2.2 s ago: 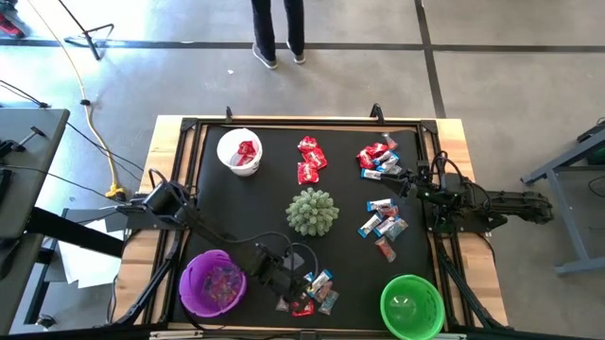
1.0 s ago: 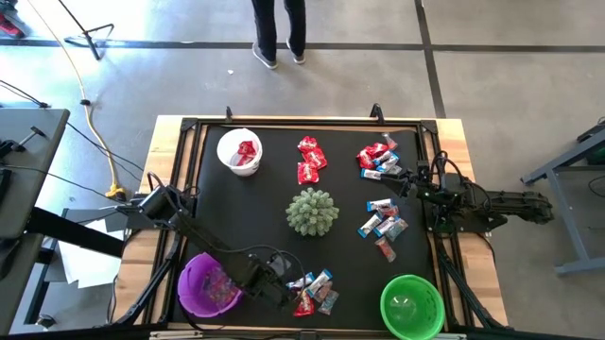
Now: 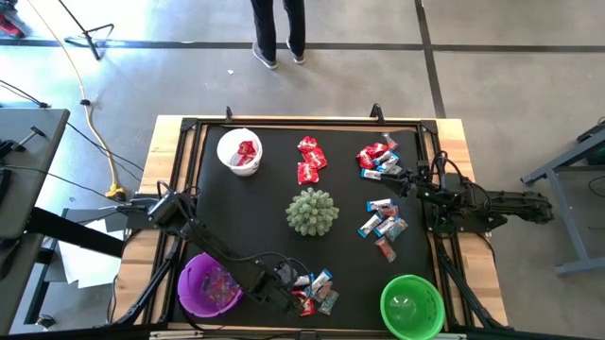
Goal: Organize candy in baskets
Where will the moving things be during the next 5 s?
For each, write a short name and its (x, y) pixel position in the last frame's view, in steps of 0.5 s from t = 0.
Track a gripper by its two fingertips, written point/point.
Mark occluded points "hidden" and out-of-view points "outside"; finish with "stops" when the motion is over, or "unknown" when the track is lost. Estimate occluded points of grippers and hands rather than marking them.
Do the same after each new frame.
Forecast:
left gripper: (287, 313)/(301, 300) (291, 310)/(296, 305) (290, 309)/(295, 304) (263, 307)/(268, 303) (235, 306)/(240, 302) (245, 305)/(252, 299) (256, 304)/(264, 295) (266, 303)/(276, 292) (300, 304)/(313, 294) (309, 305)/(322, 295) (310, 307)/(324, 295)

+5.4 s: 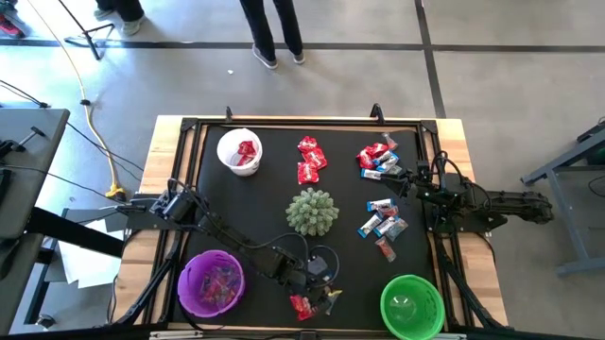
left gripper: (312, 308)/(325, 295) (316, 305)/(329, 293) (318, 305)/(330, 294) (318, 306)/(330, 295) (320, 305)/(327, 298) (316, 305)/(322, 301) (302, 306)/(308, 302) (234, 307)/(239, 305) (207, 302)/(214, 300) (211, 306)/(223, 301) (248, 304)/(262, 297)

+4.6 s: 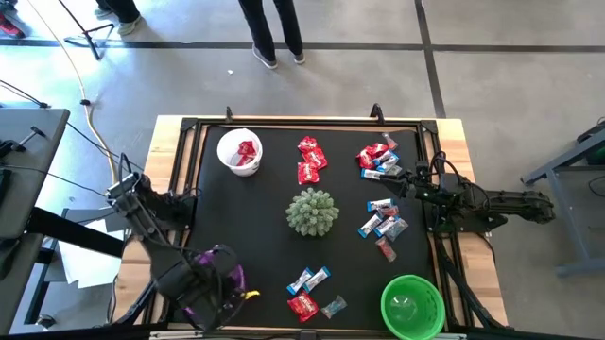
red candy packet: (302, 307) (302, 307) (302, 307) (302, 307) (302, 307) (302, 307) (303, 306) (300, 304) hidden hidden (264, 166)
left gripper: (213, 307)/(226, 302) (257, 303)/(271, 296) (283, 309)/(299, 300) (280, 323)/(301, 312) (278, 327)/(303, 315) (282, 326)/(308, 315) (287, 323)/(309, 313) (287, 321)/(301, 313) (257, 303)/(268, 297) (241, 247)/(250, 243) (258, 174)/(264, 167)

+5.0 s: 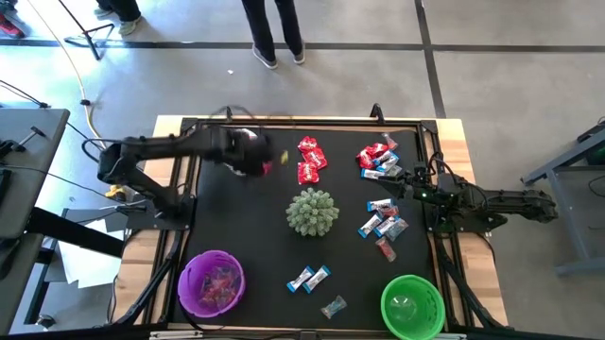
red candy packet: (264, 166) (250, 149) (245, 148) stops
red candy packet: (307, 173) (307, 173) (307, 173) (307, 173) (307, 173) (307, 173) (307, 173) (309, 173) (308, 172) (299, 165) (277, 151)
left gripper: (258, 174)/(264, 167) (255, 155)/(264, 147) (246, 148)/(255, 141) (269, 152)/(279, 143) (289, 160)/(299, 150) (299, 171)/(308, 162) (299, 179)/(311, 171) (299, 183)/(311, 174) (300, 183)/(309, 176) (290, 178)/(300, 170) (272, 164)/(281, 157)

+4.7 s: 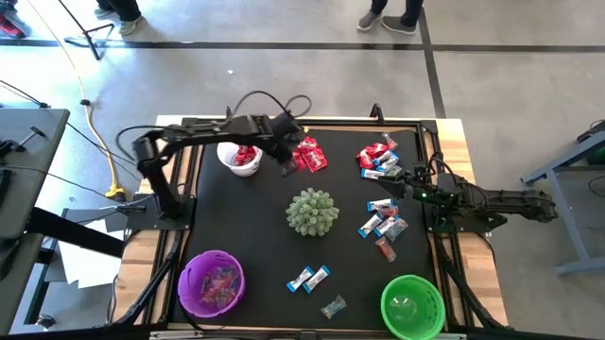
red candy packet: (296, 161) (264, 144) (247, 143) (245, 146) (244, 149) stops
left gripper: (285, 176)/(296, 168) (263, 157)/(271, 149) (249, 149)/(258, 141) (264, 154)/(274, 146) (285, 162)/(296, 153) (305, 166)/(316, 158) (315, 165)/(328, 157) (323, 158)/(334, 148) (323, 154)/(333, 145) (318, 154)/(329, 142) (310, 163)/(325, 141)

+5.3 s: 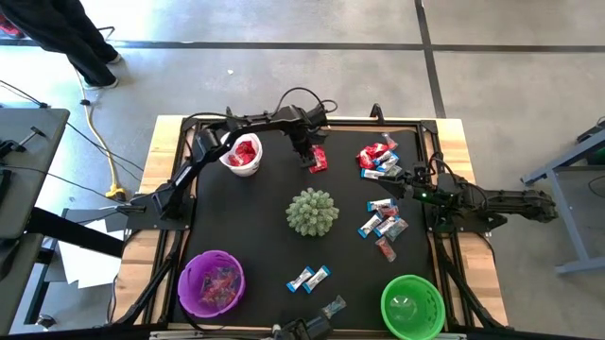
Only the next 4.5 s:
left gripper: (306, 167)/(323, 141) (306, 167)/(322, 141) (304, 162)/(319, 142) (302, 157)/(315, 143) (300, 152)/(312, 144) (299, 150)/(309, 143) (296, 150)/(307, 144) (294, 151)/(304, 145) (296, 152)/(306, 145) (296, 144)/(307, 138)

